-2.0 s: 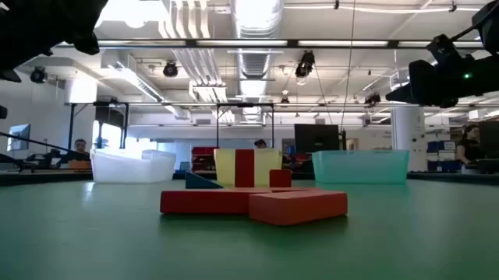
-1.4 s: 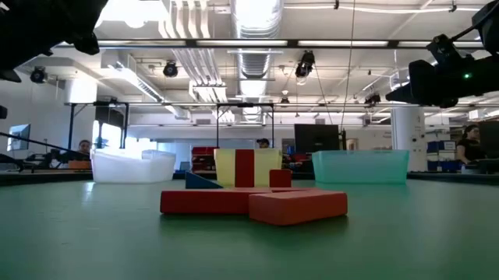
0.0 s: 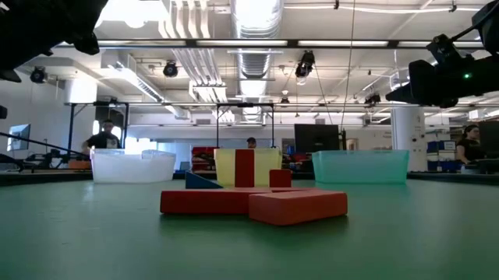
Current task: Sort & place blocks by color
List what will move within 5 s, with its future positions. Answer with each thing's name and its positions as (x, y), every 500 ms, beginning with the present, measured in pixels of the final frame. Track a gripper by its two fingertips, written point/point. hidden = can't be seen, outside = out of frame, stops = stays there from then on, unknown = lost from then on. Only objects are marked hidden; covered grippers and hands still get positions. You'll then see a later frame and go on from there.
blue triangular block: (200, 181) (200, 181) (200, 181) (200, 181) (200, 181) (200, 181) (200, 181) (200, 181) (200, 181) (200, 181) (204, 164)
robot's left gripper: (118, 5)/(118, 5) (118, 4)/(118, 4) (116, 1)/(116, 1) outside outside (184, 36)/(184, 36) (176, 98)/(176, 98) (189, 141)/(189, 140) (197, 160)/(198, 164) (202, 173)/(204, 178) (199, 179)/(201, 184)
robot's right gripper: (390, 104)/(390, 104) (390, 99)/(390, 99) (387, 95)/(387, 95) (392, 90)/(392, 90) (390, 60)/(390, 60) (371, 24)/(371, 24) (359, 23)/(359, 23) stops

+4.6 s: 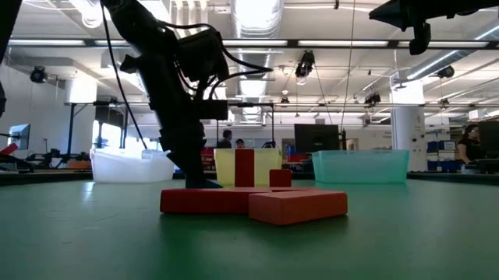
blue triangular block: (200, 181) (205, 157) (204, 128) (181, 90) (154, 103) (151, 109) (143, 127) (134, 144) (125, 174) stops
robot's left gripper: (200, 177)/(202, 183) (199, 180)/(199, 184) (214, 116)/(216, 114) (173, 93)/(178, 91) (151, 105)/(158, 103) (147, 109)/(155, 108) (132, 136)/(141, 136) (130, 144)/(138, 146) (129, 140)/(144, 142) (148, 82)/(159, 70) outside
robot's right gripper: (358, 27)/(358, 27) (358, 26)/(358, 26) (358, 9)/(358, 9) (357, 11)/(357, 11) (356, 17)/(356, 17) (356, 17)/(356, 17) (356, 21)/(356, 21) (355, 31)/(355, 31) (358, 37)/(358, 37) (348, 18)/(348, 18) (314, 26)/(314, 26)

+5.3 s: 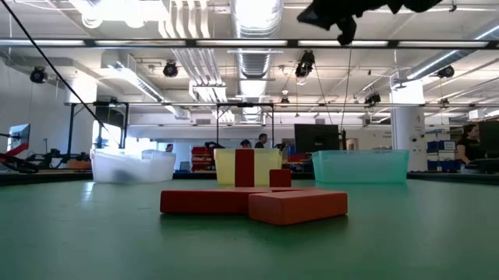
small red cube: (281, 179) (281, 179) (281, 179) (284, 179) (289, 179) (293, 178) (307, 147) (330, 123) (341, 150) (335, 168) (333, 175)
robot's left gripper: outside (127, 74)/(127, 73) (142, 88)/(142, 88) (152, 39)/(152, 39) (151, 37)/(151, 37) (153, 42)/(153, 42) (153, 42)/(153, 42) (154, 42)/(154, 42) (154, 45)/(154, 45) (154, 62)/(154, 62) (39, 89)/(39, 89)
robot's right gripper: (300, 19)/(300, 19) outside (349, 101)/(350, 101) (276, 153)/(304, 162) (258, 174)/(294, 186) (277, 183)/(291, 187) (288, 147)/(302, 151) (324, 125)/(334, 127) (331, 154)/(343, 154) (323, 130)/(340, 133) (315, 106)/(329, 111)

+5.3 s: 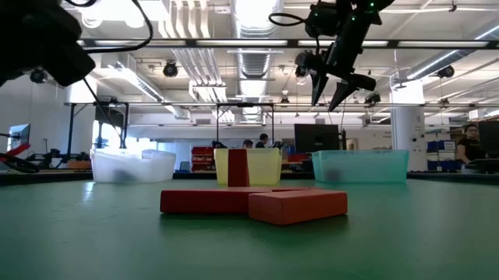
small orange cube: hidden hidden hidden hidden hidden hidden hidden hidden (101, 102) (218, 96) (244, 130)
robot's left gripper: outside outside outside outside outside outside outside outside (108, 110)/(118, 98) (226, 89)/(231, 81) (250, 143)/(256, 140)
robot's right gripper: (313, 105)/(327, 110) (313, 106)/(327, 110) (313, 106)/(327, 110) (313, 105)/(327, 110) (313, 105)/(327, 110) (313, 106)/(327, 110) (313, 105)/(327, 110) (313, 105)/(327, 110) (313, 73)/(325, 82) (319, 30)/(330, 44) (316, 24)/(327, 39)

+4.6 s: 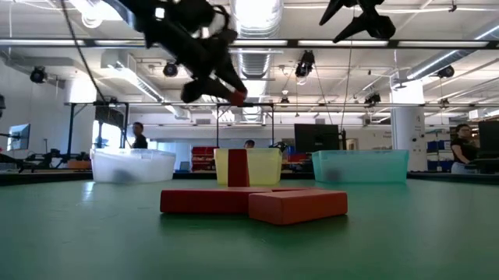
small orange cube: (237, 97) (246, 138) hidden hidden hidden hidden hidden hidden hidden hidden hidden
robot's left gripper: (236, 99)/(242, 92) (248, 150)/(255, 147) (246, 149)/(257, 145) (252, 84)/(261, 75) (233, 31)/(237, 17) (217, 45)/(223, 30) (219, 46)/(224, 31) (219, 46)/(224, 31) (219, 46)/(224, 32) (219, 46)/(224, 32) (232, 19)/(234, 1)
robot's right gripper: (319, 25)/(330, 40) (315, 26)/(327, 42) (313, 31)/(325, 46) (313, 33)/(328, 48) (325, 43)/(343, 58) (440, 79)/(481, 88) (490, 138)/outside outside outside outside (319, 65)/(327, 77)

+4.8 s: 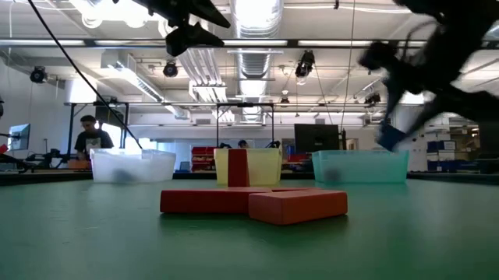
small blue cube: (391, 138) (338, 75) (286, 13) (272, 0) (268, 2) (264, 6) (168, 103) (136, 154) (136, 163) (136, 173) (136, 177)
robot's left gripper: (222, 41)/(227, 26) outside outside outside outside (266, 7)/outside (166, 106)/(172, 104) (133, 154)/(141, 154) (133, 153)/(148, 153) (165, 108)/(179, 99) (205, 57)/(215, 35)
robot's right gripper: (385, 128)/(400, 135) outside/(291, 6) outside/(281, 0) outside/(271, 3) outside/(273, 1) outside/(272, 17) outside/(279, 11) outside/(278, 24) (281, 1)/(278, 25) (279, 36)/(283, 60) (288, 56)/(296, 80)

